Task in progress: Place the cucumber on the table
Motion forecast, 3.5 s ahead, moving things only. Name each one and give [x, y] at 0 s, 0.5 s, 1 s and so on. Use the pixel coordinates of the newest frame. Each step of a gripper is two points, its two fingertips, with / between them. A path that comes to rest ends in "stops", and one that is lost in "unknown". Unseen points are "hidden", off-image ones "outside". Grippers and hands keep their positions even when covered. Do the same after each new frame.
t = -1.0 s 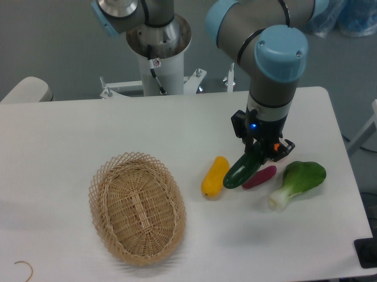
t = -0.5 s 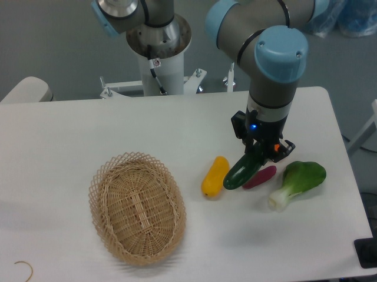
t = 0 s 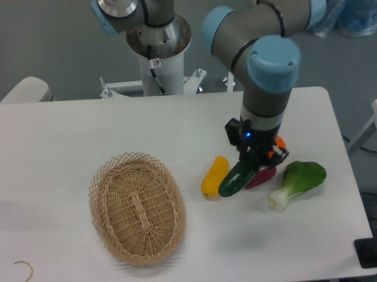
dark green cucumber: [240, 175] [223, 216] [231, 227] [238, 237] [242, 243] [242, 242] [240, 239] [241, 239]
gripper: [258, 166]/[244, 157] [238, 207]/[223, 199] [246, 226]/[231, 220] [253, 235]/[238, 230] [253, 236]/[238, 231] [255, 237]/[235, 230] [264, 238]/[231, 225] [285, 225]/[248, 210]

